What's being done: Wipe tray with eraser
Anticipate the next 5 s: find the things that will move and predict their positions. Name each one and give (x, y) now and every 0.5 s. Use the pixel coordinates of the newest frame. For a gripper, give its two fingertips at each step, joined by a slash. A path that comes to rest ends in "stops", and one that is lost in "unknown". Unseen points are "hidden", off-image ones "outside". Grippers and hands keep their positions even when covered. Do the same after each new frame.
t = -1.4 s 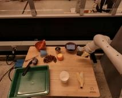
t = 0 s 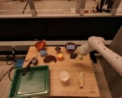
black eraser: (74, 56) (71, 58) (67, 60) (63, 62) (60, 64) (56, 66) (52, 68) (49, 70) (46, 71) (44, 72) (41, 74)
robot's right gripper: (75, 57)/(75, 56) (73, 58)/(73, 57) (71, 60)/(71, 59) (68, 63)/(68, 62) (64, 65)/(64, 64) (60, 67)/(59, 66) (55, 69)/(55, 68) (50, 70)/(49, 69) (45, 73)/(45, 72) (42, 74)/(42, 73) (41, 74)/(41, 73)

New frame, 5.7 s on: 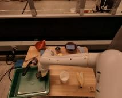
black eraser: (39, 75) (38, 75) (33, 79) (30, 80) (28, 80) (27, 81) (26, 84) (29, 86) (31, 83) (32, 80) (31, 79)
robot's right gripper: (40, 75)/(40, 74) (39, 75)/(38, 74) (34, 79)/(33, 78) (31, 79)/(30, 79) (29, 80)/(28, 79) (27, 80)/(27, 80) (26, 83)/(25, 83) (31, 86)/(30, 85) (37, 84)/(36, 83) (37, 79)/(36, 78) (31, 77)/(31, 77)

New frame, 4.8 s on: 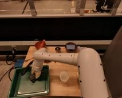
black eraser: (33, 78) (28, 81) (24, 85) (26, 88) (33, 87) (33, 81) (28, 79) (23, 81) (27, 80) (30, 80) (34, 79)
robot's right gripper: (34, 77)/(33, 77) (27, 79)/(27, 79) (23, 84)/(23, 84) (26, 88)/(25, 87) (33, 86)/(32, 86) (36, 79)/(35, 79) (28, 78)/(28, 78) (23, 80)/(22, 80) (24, 80)/(23, 79) (30, 77)/(30, 77) (34, 78)/(34, 78)

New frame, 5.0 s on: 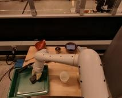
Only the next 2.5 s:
black eraser: (34, 79) (29, 83) (25, 87) (25, 86) (29, 82) (32, 77)
robot's right gripper: (34, 78)/(34, 78) (35, 85)/(35, 84) (28, 88)/(27, 88) (20, 87)/(20, 86) (24, 80)/(23, 80) (33, 77)/(32, 77)

